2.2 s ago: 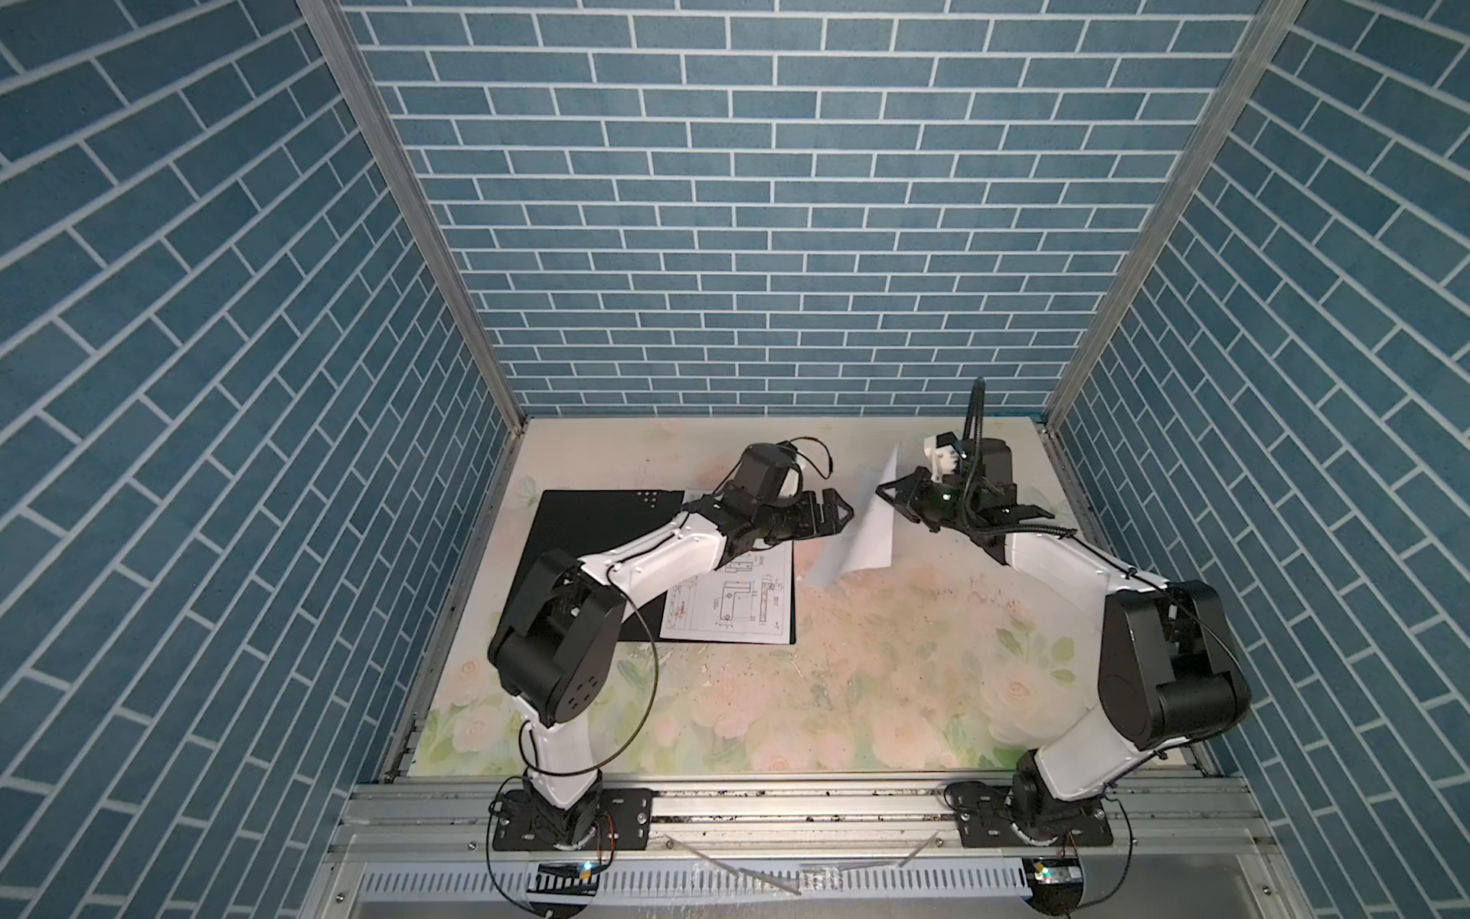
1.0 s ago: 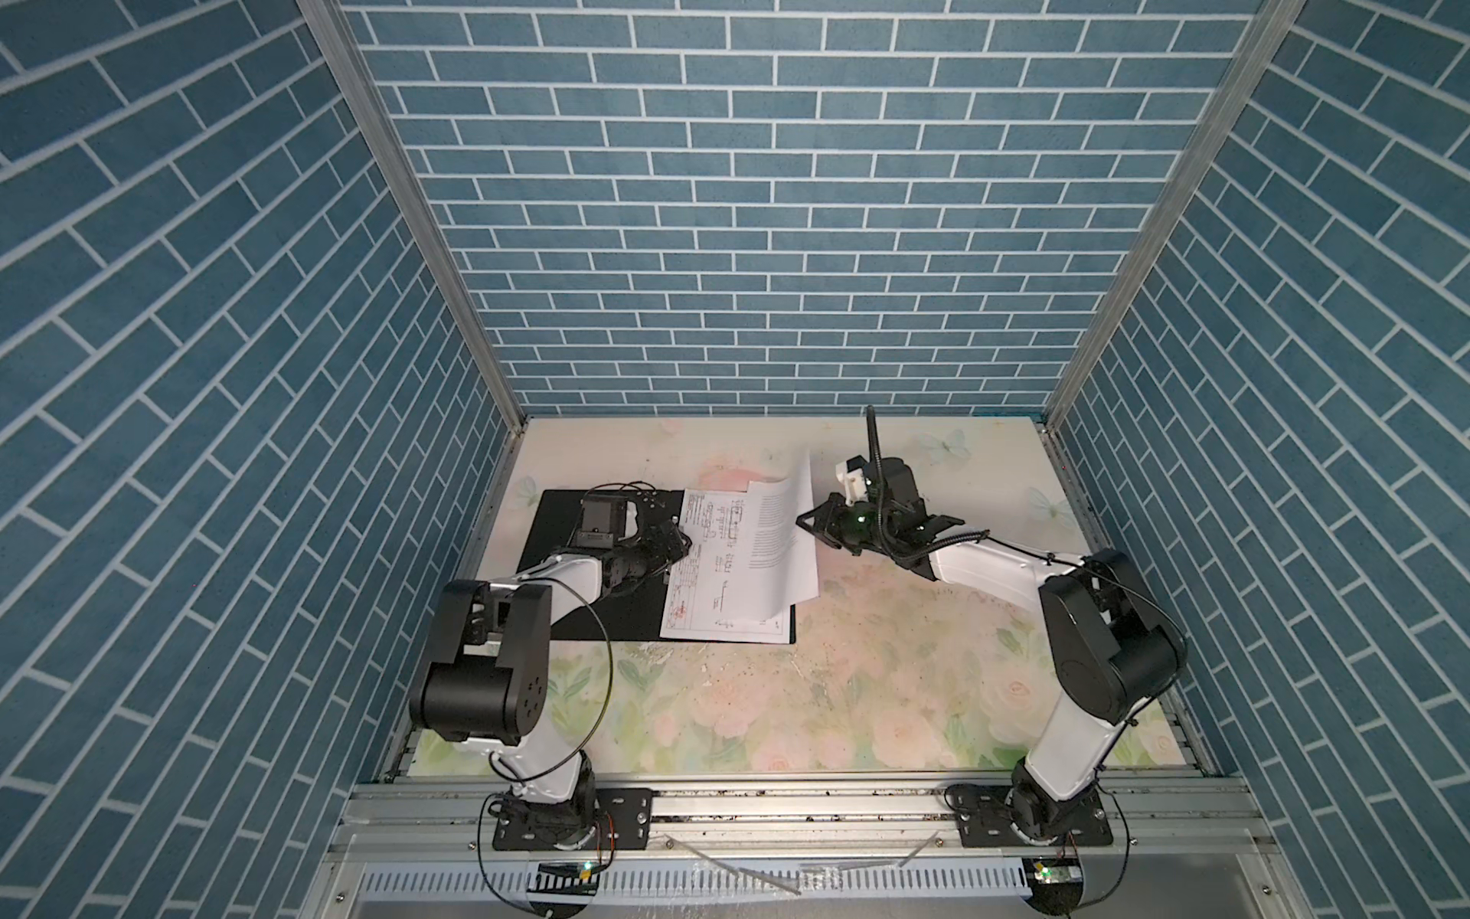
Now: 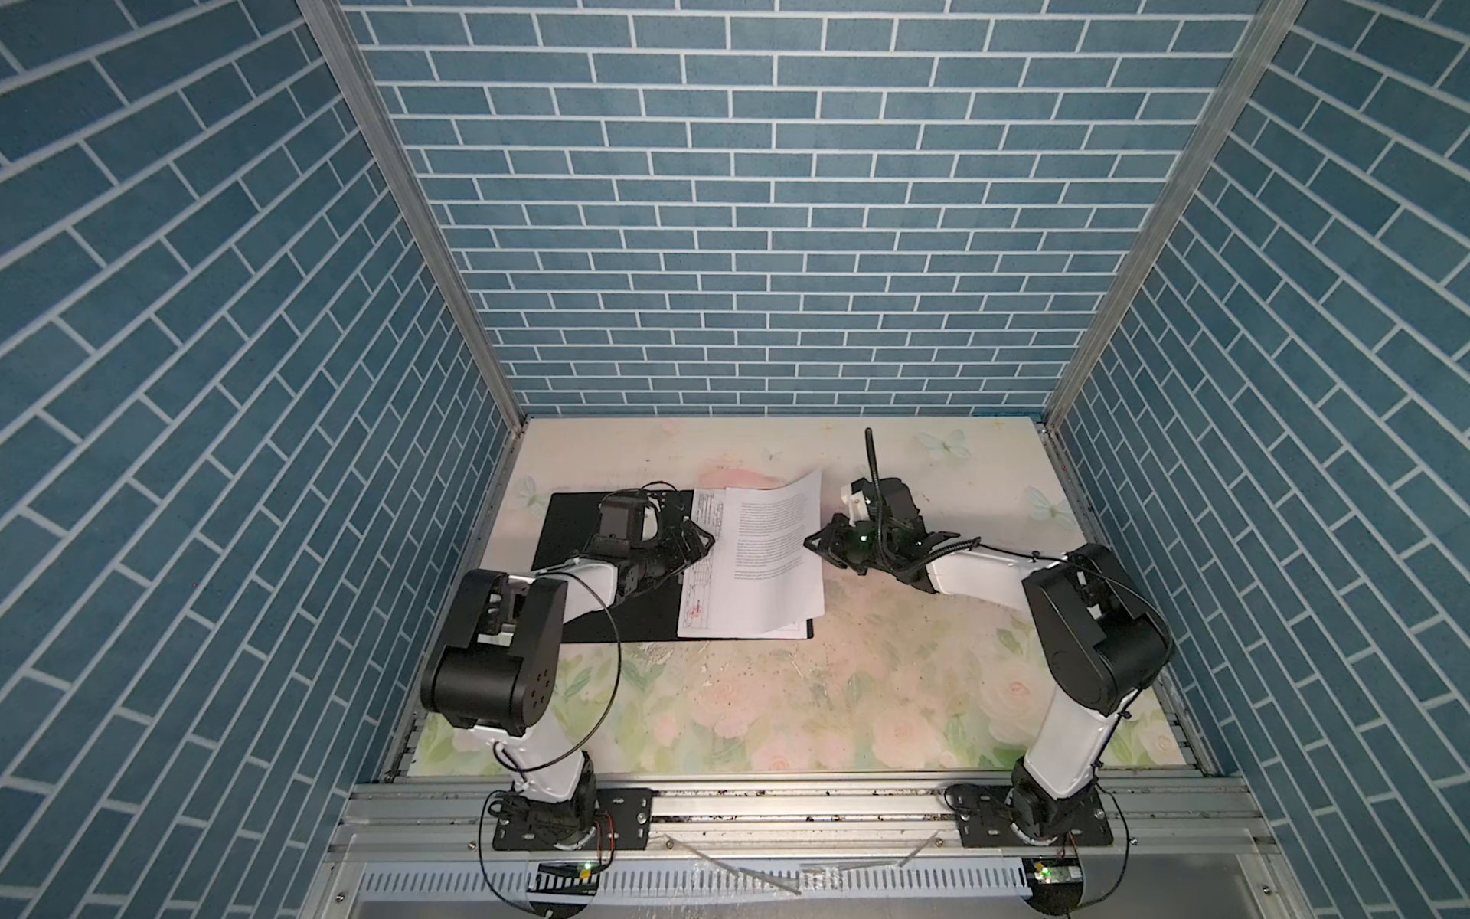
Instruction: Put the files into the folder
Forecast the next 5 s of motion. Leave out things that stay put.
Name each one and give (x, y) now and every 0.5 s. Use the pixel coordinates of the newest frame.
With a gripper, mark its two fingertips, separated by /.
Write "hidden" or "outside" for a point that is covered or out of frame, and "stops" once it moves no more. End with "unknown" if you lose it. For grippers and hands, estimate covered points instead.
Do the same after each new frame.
white printed text sheet: (765, 554) (779, 556) (779, 554) (780, 552) (781, 552) (783, 555) (792, 554) (807, 551) stops
red folder with black interior: (678, 563) (694, 563) (699, 563) (702, 563) (703, 563) (704, 563) (713, 564) (729, 565) stops
robot's left gripper: (676, 565)/(713, 540) (696, 564)/(733, 542) (706, 564)/(742, 543) (709, 564)/(745, 542) (710, 564)/(746, 542) (711, 564)/(747, 542) (717, 565)/(754, 544) (739, 564)/(776, 546) (728, 554)/(766, 535) (727, 535)/(764, 517) (732, 527)/(768, 510)
robot's right gripper: (806, 541)/(807, 541) (818, 546)/(818, 546) (814, 536)/(815, 537) (813, 542)/(814, 542) (812, 538)/(813, 538) (812, 535)/(823, 541) (827, 536)/(849, 547) (854, 531)/(879, 544) (864, 537)/(891, 550) stops

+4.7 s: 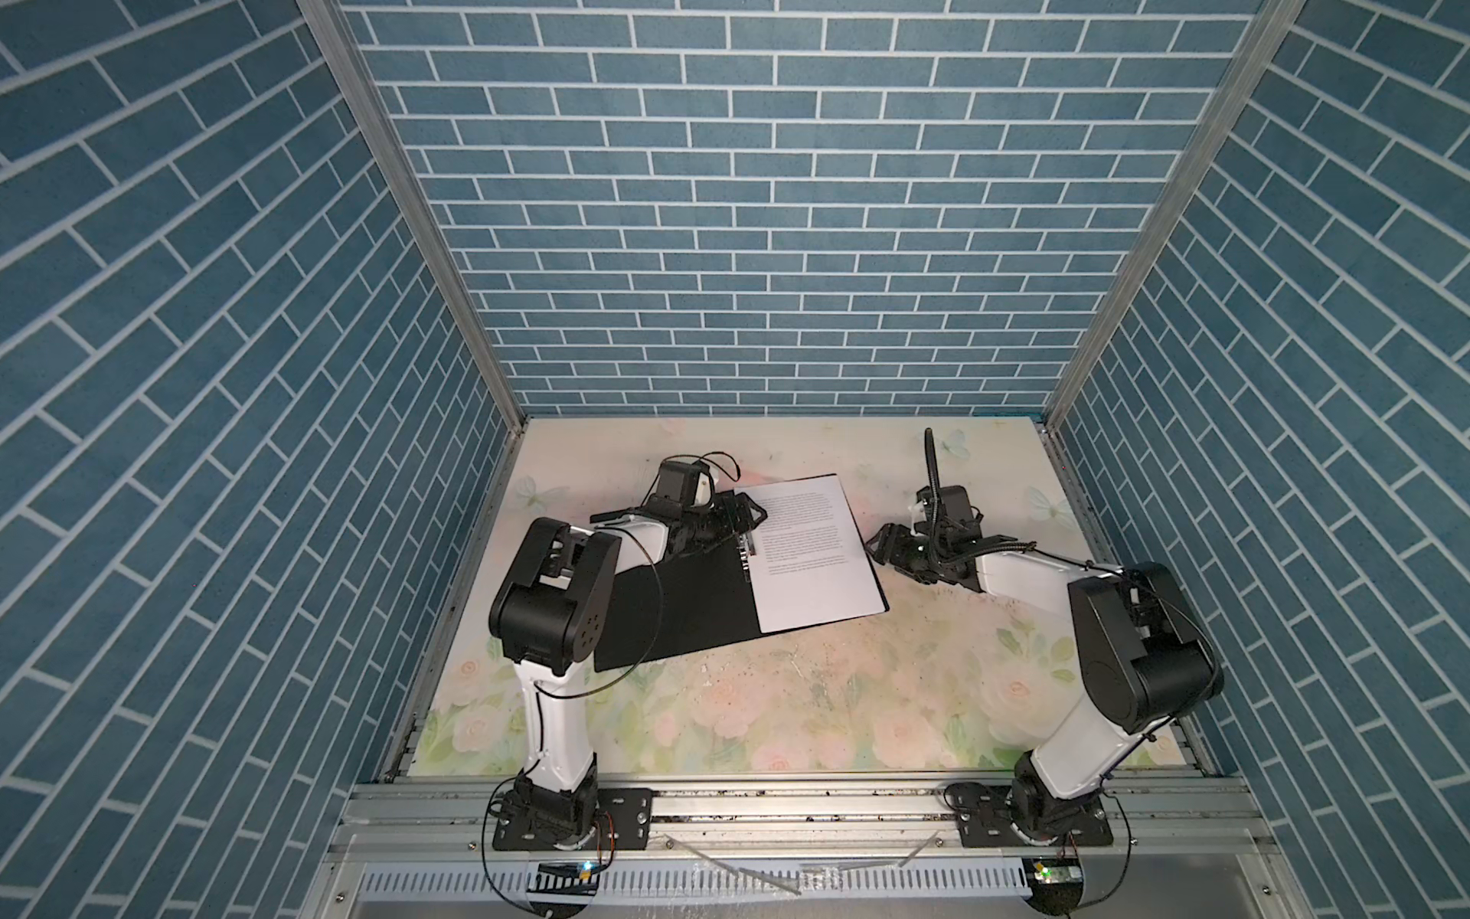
robot's left gripper: (729, 532)/(765, 514) (736, 527)/(770, 509) (738, 526)/(770, 507) (747, 517)/(776, 499) (733, 525)/(766, 508) (714, 542)/(741, 526) (722, 541)/(736, 533) (732, 541)/(742, 536) stops
robot's right gripper: (867, 545)/(894, 558) (867, 546)/(894, 559) (867, 547)/(894, 560) (866, 546)/(893, 559) (867, 546)/(890, 560) (842, 530)/(860, 545) (815, 530)/(826, 539) (778, 527)/(788, 537) (756, 529)/(763, 539) (746, 536)/(752, 545) (742, 542)/(746, 549)

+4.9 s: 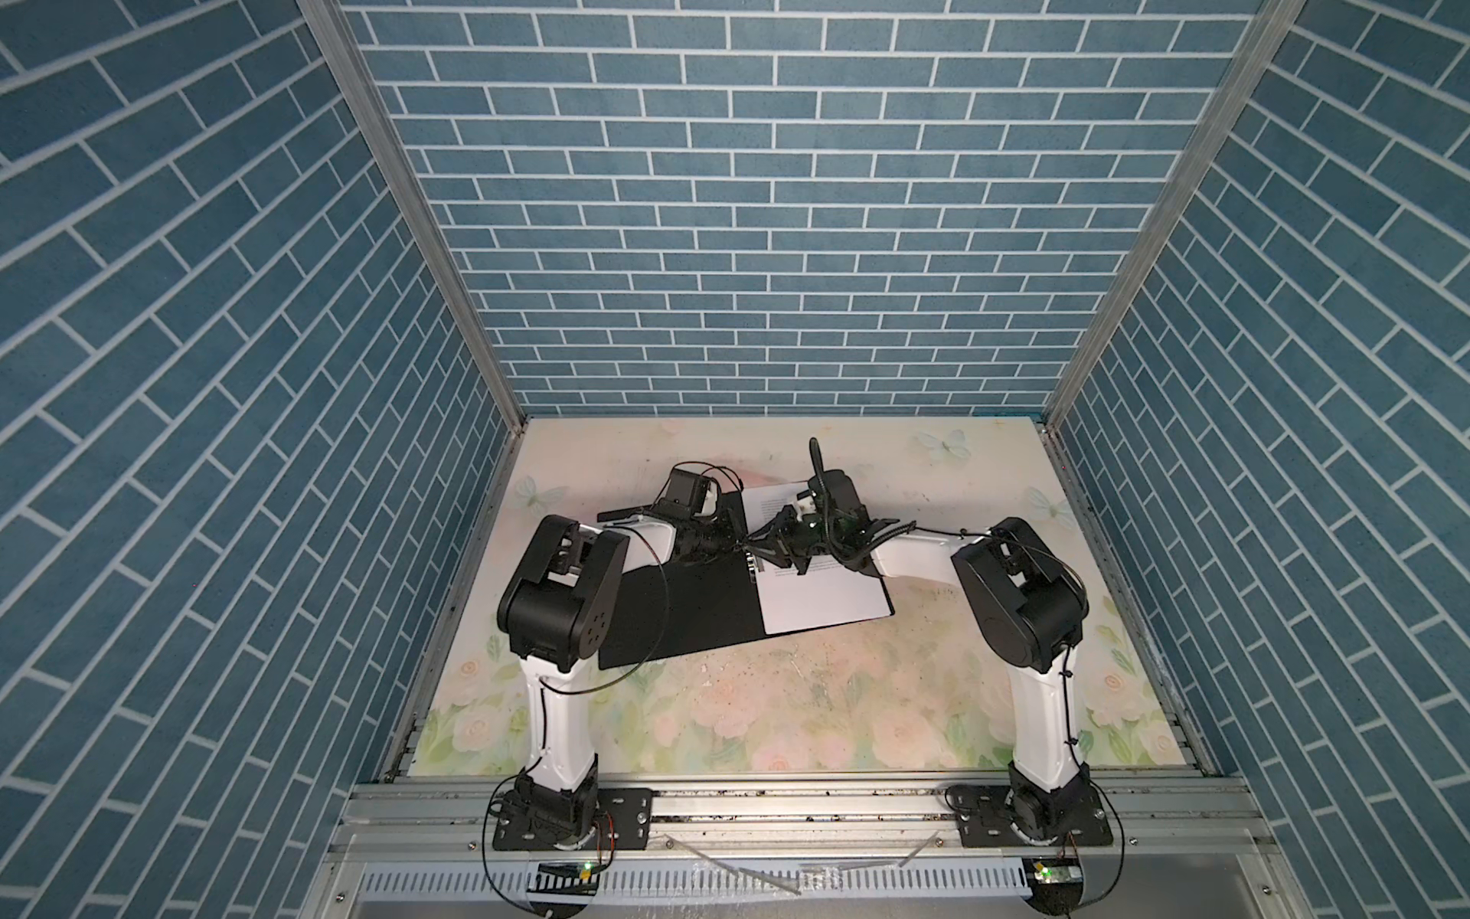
robot's right gripper: (742, 540)/(747, 548) (740, 542)/(744, 549) (740, 542)/(743, 548) (741, 546)/(746, 554) (742, 548)/(745, 554) (747, 559)/(748, 561) (756, 574)/(757, 575) (768, 578)/(769, 578) (778, 582)/(778, 582) stops

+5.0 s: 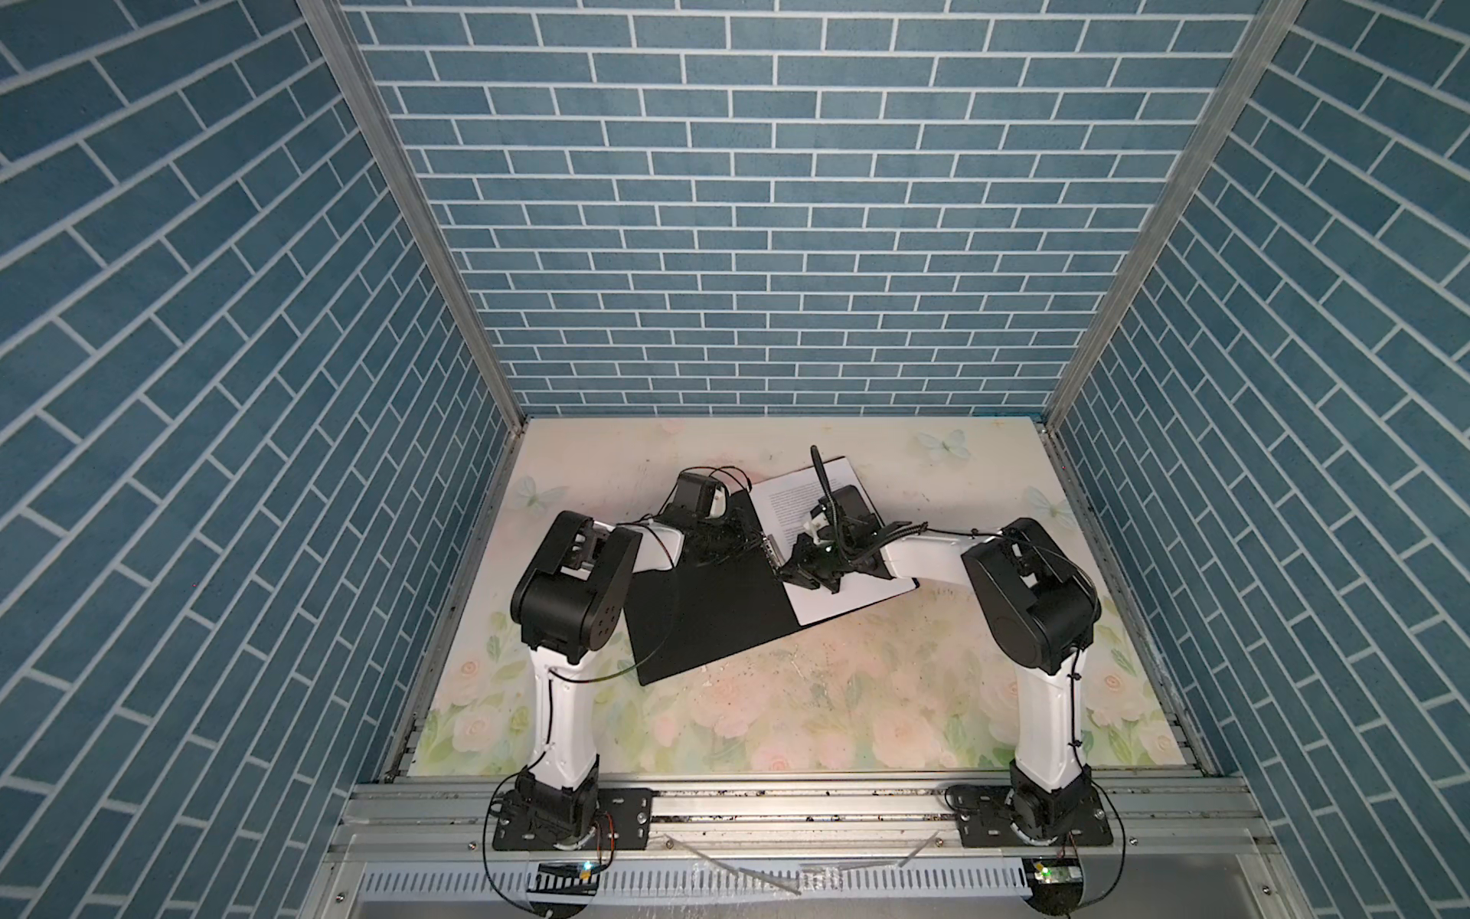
robot's right gripper: (783, 580)/(783, 581) (778, 578)/(779, 578) (778, 577)/(778, 578) (765, 570)/(766, 570) (760, 567)/(760, 568) (759, 570)/(759, 570) (754, 567)/(756, 570) (752, 573)/(752, 574) (748, 567)/(753, 572) (753, 566)/(763, 577) (757, 530)/(766, 542)

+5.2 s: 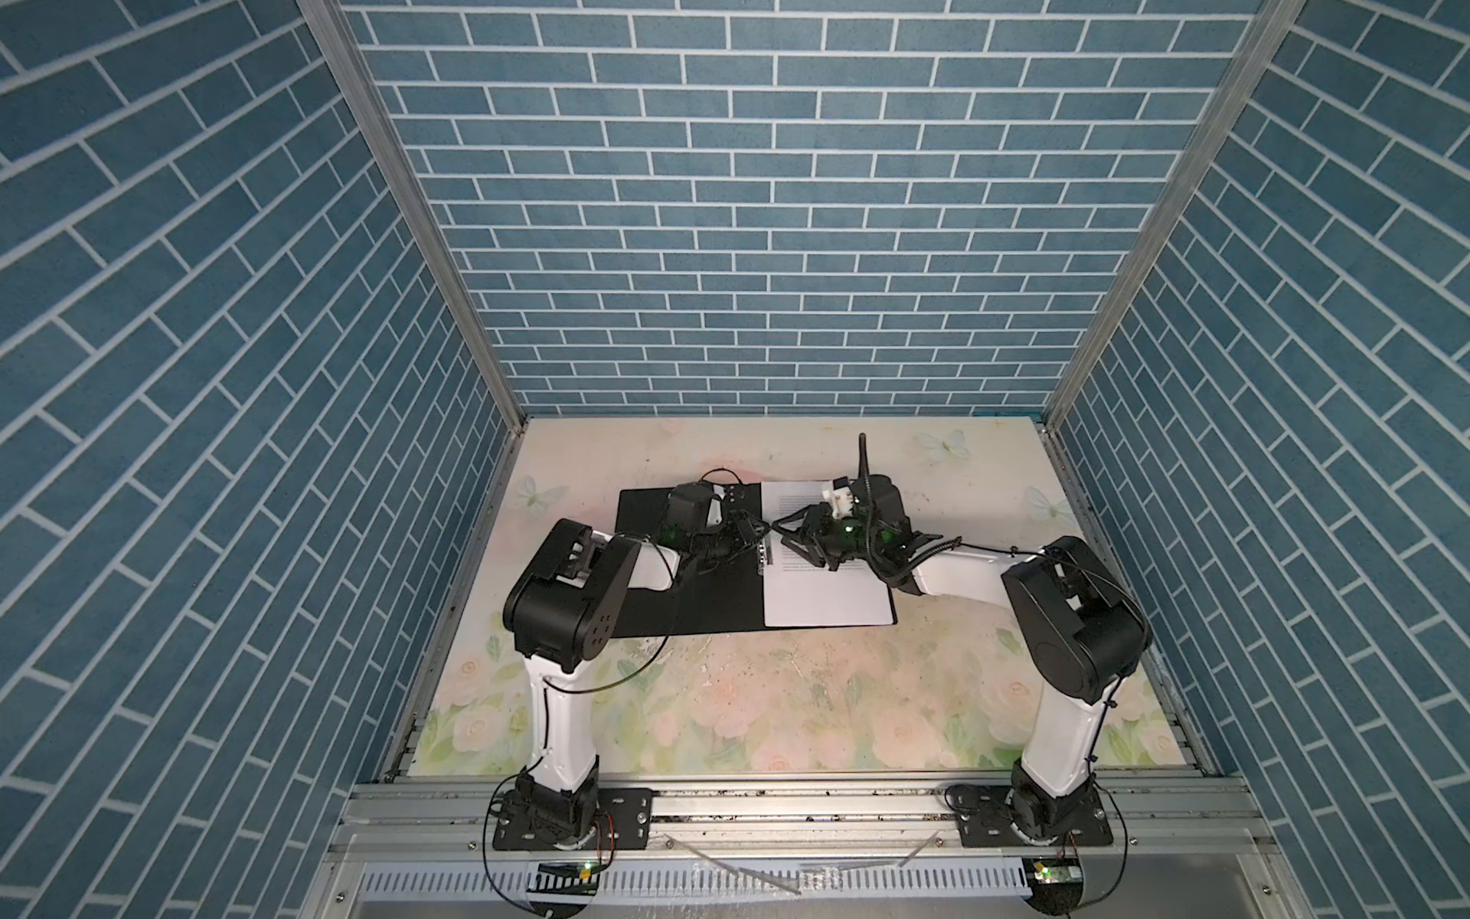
white printed text sheet: (822, 551) (815, 554) (815, 554) (815, 554) (815, 554) (817, 554) (833, 557) (853, 562) (868, 565) stops
red folder with black interior: (746, 556) (740, 558) (740, 558) (740, 558) (740, 558) (742, 558) (759, 560) (778, 563) (792, 565) stops
robot's left gripper: (750, 541)/(767, 528) (721, 549)/(761, 529) (682, 548)/(731, 533) (603, 574)/(656, 552) (580, 599)/(630, 571) (598, 582)/(644, 557) (631, 573)/(675, 552) (654, 579)/(696, 559) (653, 569)/(697, 550) stops
robot's right gripper: (774, 523)/(782, 537) (818, 521)/(833, 538) (844, 526)/(865, 543) (871, 534)/(904, 553) (867, 541)/(899, 560) (871, 531)/(900, 550) (873, 532)/(899, 548) (899, 547)/(928, 565) stops

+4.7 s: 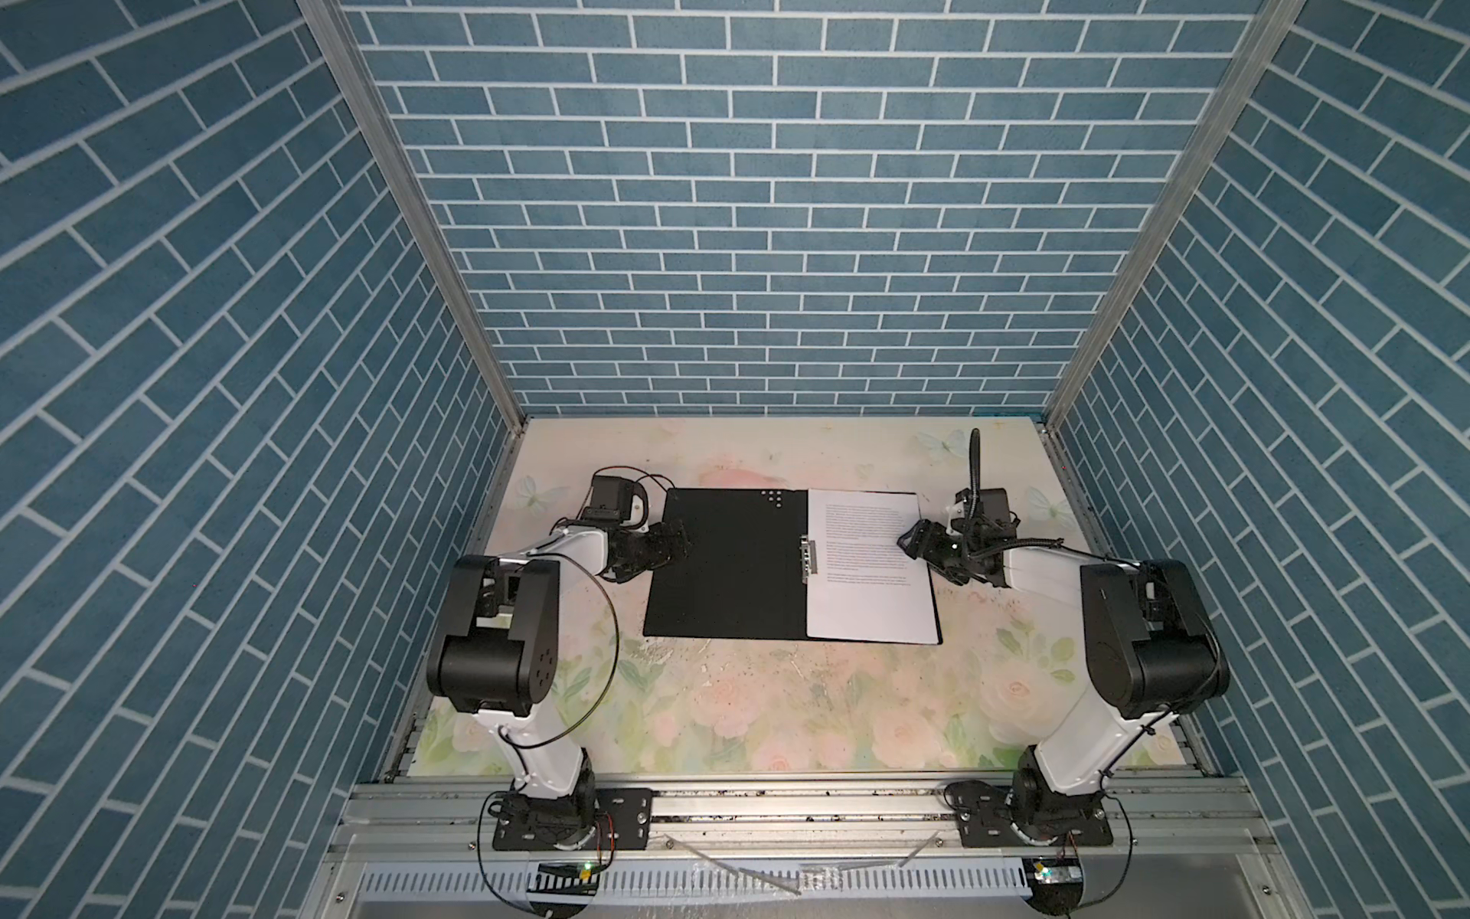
red folder with black interior: (792, 565) (795, 565) (801, 555) (807, 545) (826, 540) (845, 542) (854, 556) stops
robot's left gripper: (650, 564)/(695, 547) (659, 565)/(701, 546) (666, 539)/(703, 514) (682, 507)/(709, 481) (742, 493)/(772, 472) (836, 487)/(876, 481) (868, 528)/(913, 528) (726, 530)/(781, 537) (591, 567)/(653, 562) (545, 559)/(606, 550) (557, 555)/(614, 548)
robot's right gripper: (898, 542)/(927, 560) (900, 540)/(928, 558) (905, 538)/(932, 555) (904, 536)/(932, 553) (896, 537)/(922, 554) (898, 542)/(924, 561) (981, 544)/(1017, 568) (1012, 558)/(1059, 579) (1001, 549)/(1048, 563) (989, 547)/(1044, 560) (989, 546)/(1043, 560)

